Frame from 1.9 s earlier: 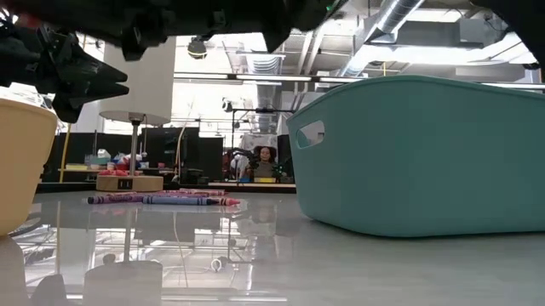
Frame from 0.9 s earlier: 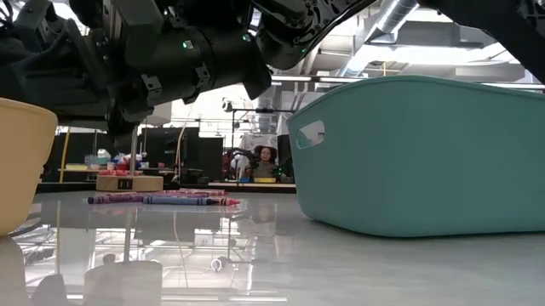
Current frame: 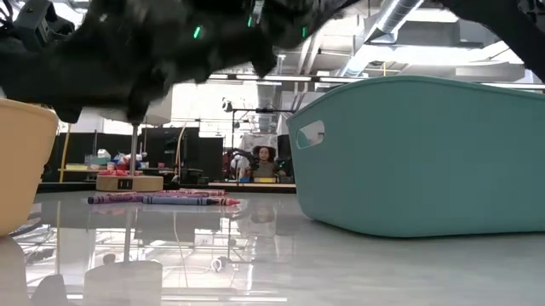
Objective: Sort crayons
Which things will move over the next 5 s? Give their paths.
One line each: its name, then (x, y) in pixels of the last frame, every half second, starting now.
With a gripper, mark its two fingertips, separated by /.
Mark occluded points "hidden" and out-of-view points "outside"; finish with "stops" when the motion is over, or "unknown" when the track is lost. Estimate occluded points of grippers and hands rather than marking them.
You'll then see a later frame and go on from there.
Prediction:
robot's left gripper: (127, 86)/(125, 76) (127, 86)/(125, 76) (127, 88)/(126, 79) (128, 89)/(127, 80) (127, 89)/(127, 81) (127, 89)/(127, 81) (133, 54)/(133, 52) (184, 35)/(184, 35) (206, 88)/(209, 85) (204, 150)/(205, 150) (208, 165)/(208, 163)
robot's right gripper: outside (182, 56)/(186, 59) (220, 137)/(227, 136) (216, 158)/(223, 156) (220, 168)/(227, 166) (223, 172)/(229, 169) (267, 51)/(270, 52) outside (329, 5)/(329, 10) (334, 10)/(334, 14) (338, 14)/(338, 18)

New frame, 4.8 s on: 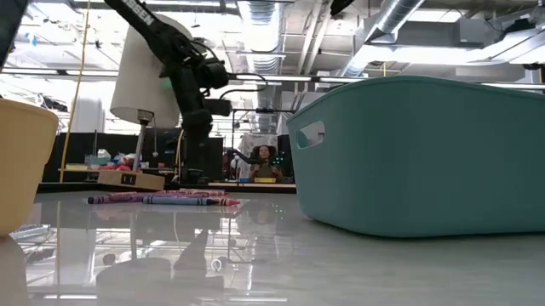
table lamp with white shade: (148, 92) (144, 91) (140, 90) stops
robot's left gripper: (208, 158)/(209, 158) (209, 163)/(209, 162) (240, 133)/(244, 134) (228, 174)/(233, 176) (215, 180)/(220, 183) (213, 185)/(218, 187) (217, 192)/(223, 194) (215, 176)/(221, 178) (195, 174)/(201, 176) (203, 188)/(209, 188) (197, 182)/(203, 182)

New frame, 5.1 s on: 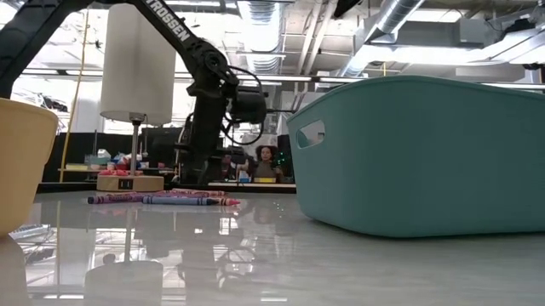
dark crayon: (187, 191) (187, 191) (187, 191) (187, 191) (192, 189) (219, 172) (266, 80) (283, 23) hidden hidden hidden
robot's left gripper: (192, 181)/(199, 182) (189, 184)/(195, 184) (193, 186)/(200, 186) (188, 194)/(194, 193) (193, 198)/(194, 198) (226, 169)/(226, 169) (267, 82)/(267, 81) (278, 25)/(278, 25) outside outside outside
robot's right gripper: (342, 9)/(339, 18) (342, 9)/(339, 17) (342, 8)/(339, 16) (343, 4)/(339, 14) (343, 4)/(339, 14) (340, 1)/(337, 10) outside outside outside outside outside

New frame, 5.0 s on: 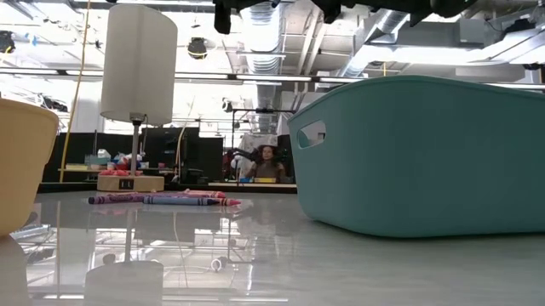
robot's left gripper: outside outside outside outside outside (257, 32)/(268, 14) (232, 69)/(246, 56) (196, 106)/(212, 101) (196, 91)/(211, 80) (175, 26)/outside (158, 9)/outside
robot's right gripper: outside outside outside outside outside (299, 31)/(299, 31) (379, 130)/(379, 130) (385, 170)/(387, 169) (375, 149)/(381, 148) (290, 95)/(295, 97) (229, 128)/(237, 130)

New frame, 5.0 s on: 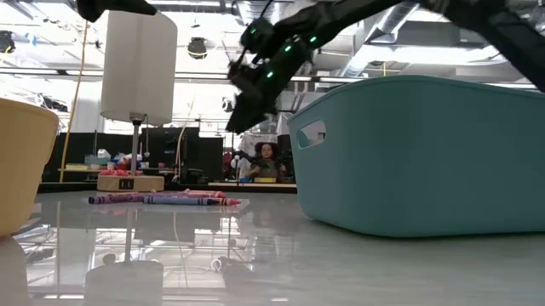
pink crayon: (203, 193) (203, 193) (203, 193) (204, 193) (206, 193) (208, 189) (226, 157) (304, 100) (354, 82) hidden hidden
robot's left gripper: (158, 9)/outside (147, 10)/outside (146, 12)/outside (146, 12)/outside (146, 12)/outside (146, 12)/outside (145, 14)/outside (143, 17)/outside (144, 19)/outside (149, 29)/(153, 7) (150, 31)/(154, 8)
robot's right gripper: (229, 128)/(237, 130) (208, 176)/(217, 176) (200, 179)/(210, 178) (207, 188)/(217, 186) (220, 196)/(227, 195) (225, 197)/(225, 197) (238, 158)/(238, 158) (326, 89)/(326, 89) (399, 97)/(399, 97) (424, 140)/(424, 140) (431, 161)/(431, 161)

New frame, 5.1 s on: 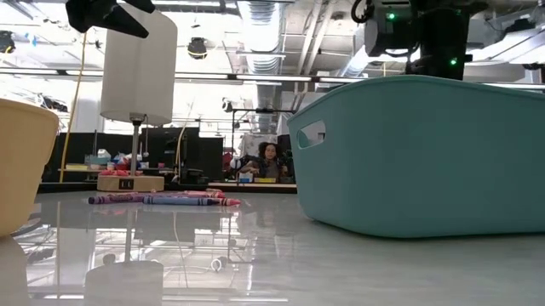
robot's left gripper: (150, 31)/(154, 8) (150, 31)/(154, 8) (152, 27)/(156, 2) (146, 13)/outside (136, 2)/outside (135, 7)/outside stops
robot's right gripper: (432, 162)/(432, 162) (430, 174)/(426, 173) (347, 112)/(347, 112) (254, 78)/(257, 78) (227, 129)/(234, 129) (220, 163)/(230, 166) (211, 167)/(223, 171) (212, 187)/(224, 188) (221, 189)/(223, 189) (223, 188)/(224, 188) (228, 169)/(228, 169)

